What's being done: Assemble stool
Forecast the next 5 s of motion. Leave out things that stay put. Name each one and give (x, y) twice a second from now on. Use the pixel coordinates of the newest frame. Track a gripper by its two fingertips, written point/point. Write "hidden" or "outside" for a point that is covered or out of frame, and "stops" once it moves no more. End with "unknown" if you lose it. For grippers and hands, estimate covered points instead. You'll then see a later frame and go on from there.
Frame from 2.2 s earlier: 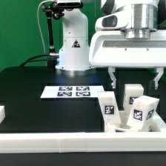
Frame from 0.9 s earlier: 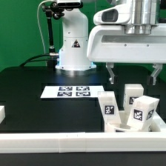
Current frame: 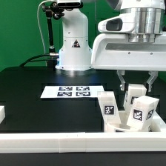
white tagged stool leg: (134, 100) (134, 100) (134, 100) (137, 100) (139, 100) (141, 100) (141, 100) (140, 100) (138, 100) stops
white tagged stool leg: (109, 109) (109, 109) (110, 107) (112, 104) (114, 102) (117, 100) (119, 99) stops
white tagged stool leg: (142, 114) (142, 114) (141, 113) (135, 113) (130, 111) (125, 110) (122, 109) (120, 108) stops
round white stool seat: (128, 125) (128, 125) (129, 124) (129, 123) (129, 123) (128, 122) stops
gripper: (128, 90)/(145, 90) (129, 90)/(144, 90) (129, 89)/(145, 91) (134, 89)/(146, 92) (139, 89)/(147, 92) (142, 89)/(146, 92) (146, 89)/(145, 93) (147, 89)/(145, 93) (149, 82)/(148, 88) (149, 80)/(149, 86) (138, 80)/(156, 84)

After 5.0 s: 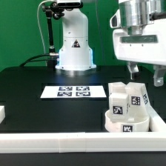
white tagged stool leg: (138, 100) (138, 100) (138, 100) (138, 100) (138, 100) (138, 100) (138, 100) (137, 100) (135, 100) stops
white tagged stool leg: (119, 99) (119, 99) (119, 99) (119, 99) (119, 99) (119, 99) (118, 99) (118, 99) (116, 98) (114, 98) (113, 98)
white tagged stool leg: (119, 109) (119, 109) (119, 109) (119, 109) (119, 109) (119, 109) (118, 109) (116, 108) (111, 107) (109, 107) (109, 107)
round white stool seat: (127, 121) (127, 121) (127, 121) (127, 121) (127, 121) (127, 121) (127, 121) (125, 121) (121, 121) (119, 120) (119, 120)
gripper: (138, 80)/(156, 84) (133, 81)/(160, 83) (126, 83)/(157, 82) (125, 84)/(153, 81) (131, 86)/(150, 81) (135, 90)/(151, 84) (133, 92)/(149, 86) (135, 91)/(144, 88) (128, 90)/(142, 89) (128, 89)/(143, 90) (129, 88)/(143, 91)

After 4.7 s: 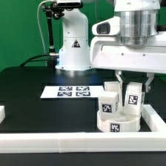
white tagged stool leg: (134, 100) (135, 101) (136, 102) (138, 103) (139, 103) (143, 103) (146, 103) stops
white tagged stool leg: (114, 98) (115, 98) (117, 99) (118, 99) (119, 98) (122, 98) stops
white tagged stool leg: (109, 107) (108, 107) (106, 106) (108, 106) (111, 107) (118, 107) stops
round white stool seat: (119, 120) (119, 120) (119, 121) (120, 121) (123, 121) (127, 121) stops
gripper: (128, 89)/(143, 91) (129, 89)/(141, 92) (131, 91)/(138, 93) (134, 90)/(137, 93) (140, 90)/(137, 94) (145, 90)/(139, 94) (146, 89)/(140, 94) (149, 84)/(141, 90) (141, 83)/(147, 90) (138, 83)/(158, 86) (133, 85)/(162, 85)

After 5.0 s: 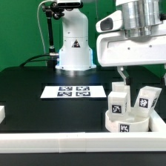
white tagged stool leg: (146, 103) (146, 103) (146, 103) (146, 103) (146, 103) (145, 104) (145, 104) (144, 105) (143, 105) stops
white tagged stool leg: (118, 107) (118, 107) (118, 107) (118, 107) (118, 107) (117, 107) (116, 107) (116, 107) (119, 108) (122, 110) (123, 111)
gripper: (133, 85)/(162, 85) (137, 85)/outside (135, 86)/(164, 82) (137, 89)/(158, 84) (137, 94)/(156, 89) (139, 96)/(153, 92) (140, 95)/(151, 93) (137, 95)/(151, 94) (137, 95)/(154, 95) (138, 95)/(152, 96) (139, 94)/(149, 96)

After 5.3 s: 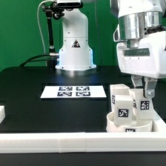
gripper: (142, 94)/(148, 96) (144, 94)/(146, 97) (145, 93)/(145, 98) (144, 82)/(148, 84) (138, 82)/(156, 85) (136, 81)/(165, 82) (134, 82)/outside (134, 82)/(163, 80) (140, 84)/(158, 81) (141, 85)/(149, 81) (141, 90)/(147, 85)

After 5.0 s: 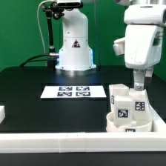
white tagged stool leg: (140, 106) (140, 106) (140, 106) (140, 107) (140, 107) (141, 106) (143, 106) (144, 106) (146, 107) (147, 107) (148, 107)
white tagged stool leg: (119, 100) (119, 100) (119, 100) (120, 100) (120, 100) (121, 100) (124, 100) stops
white tagged stool leg: (123, 112) (123, 112) (123, 112) (121, 111) (118, 110) (117, 110) (117, 108) (118, 109) (118, 109) (118, 109) (118, 107)
gripper: (141, 90)/(147, 85) (142, 95)/(147, 90) (141, 97)/(147, 92) (141, 96)/(145, 93) (139, 95)/(147, 93) (137, 95)/(150, 94) (138, 94)/(154, 95) (139, 93)/(155, 95) (140, 93)/(154, 95) (143, 93)/(151, 96) (147, 93)/(149, 96)

